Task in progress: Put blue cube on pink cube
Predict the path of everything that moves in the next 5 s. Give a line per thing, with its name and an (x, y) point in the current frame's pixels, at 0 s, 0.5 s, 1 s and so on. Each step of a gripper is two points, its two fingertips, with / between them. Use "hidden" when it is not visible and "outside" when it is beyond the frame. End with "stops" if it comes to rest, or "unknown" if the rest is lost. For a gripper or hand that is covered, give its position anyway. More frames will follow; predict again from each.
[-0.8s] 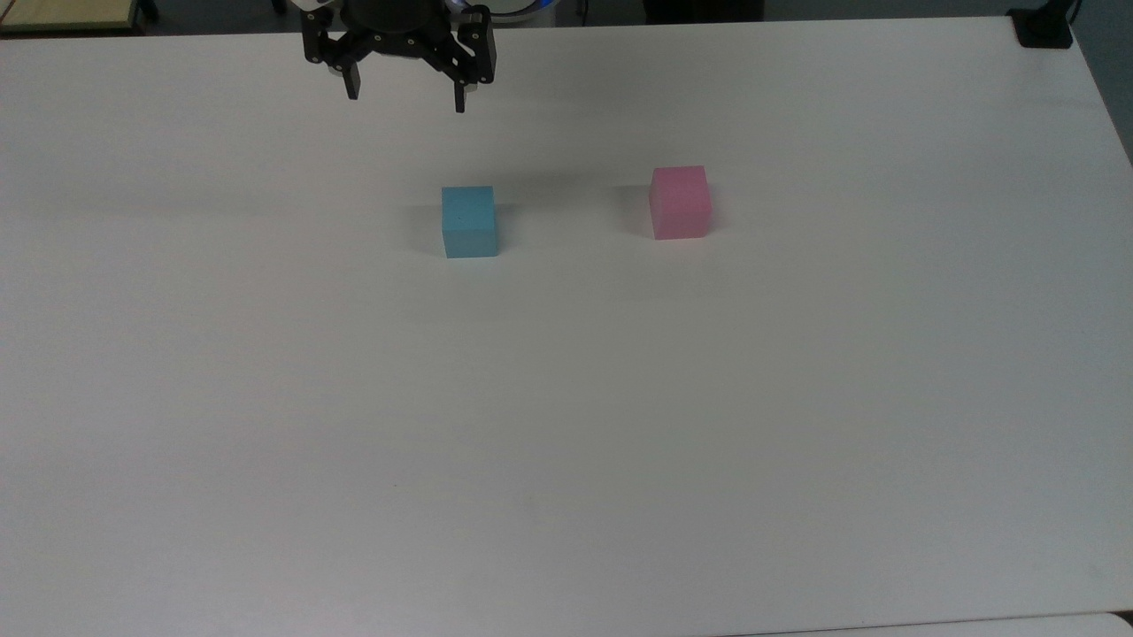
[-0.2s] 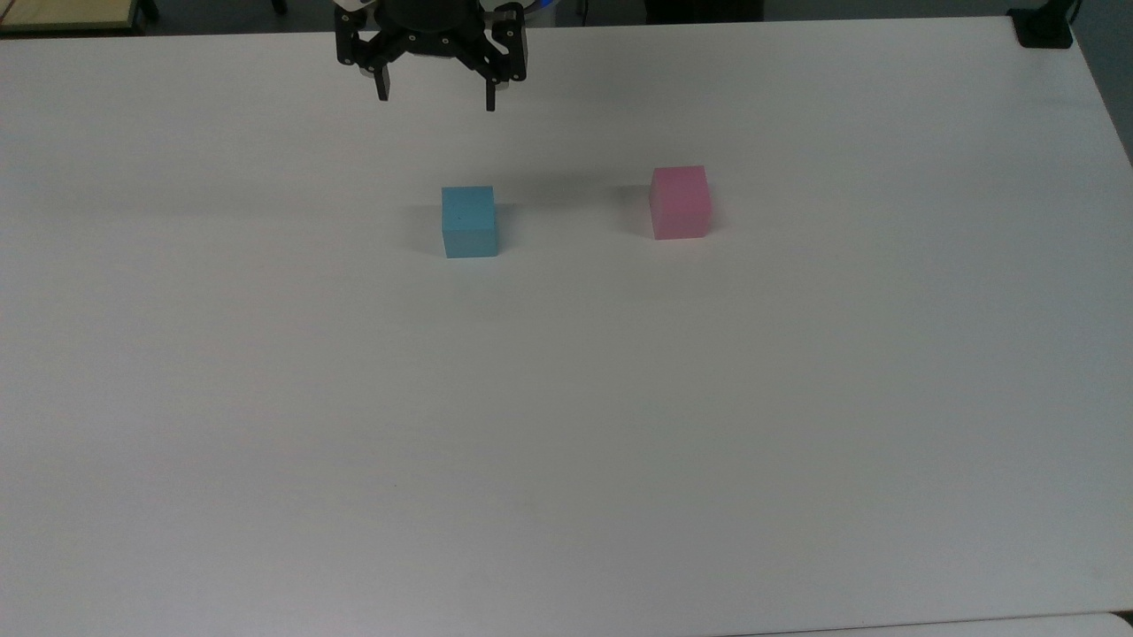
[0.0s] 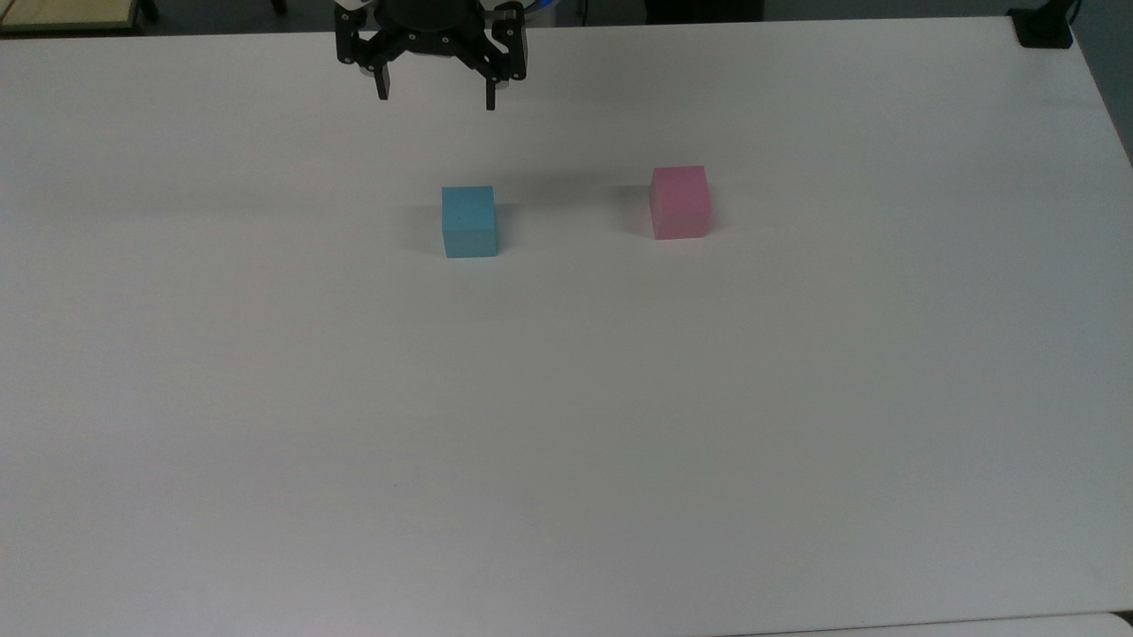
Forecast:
blue cube: (469, 221) (469, 221) (469, 221) (469, 221) (469, 221) (466, 223) (500, 198) (605, 158) (676, 157) (692, 173) (693, 180)
gripper: (389, 92)/(484, 102) (393, 98)/(487, 106) (412, 131)/(498, 135) (419, 175)/(496, 177) (426, 208)/(499, 208) (438, 212)/(488, 212) (463, 173)/(514, 173) (578, 150)/(630, 150) (665, 145)/(713, 144) (669, 164)/(716, 163) (669, 171)/(726, 171)

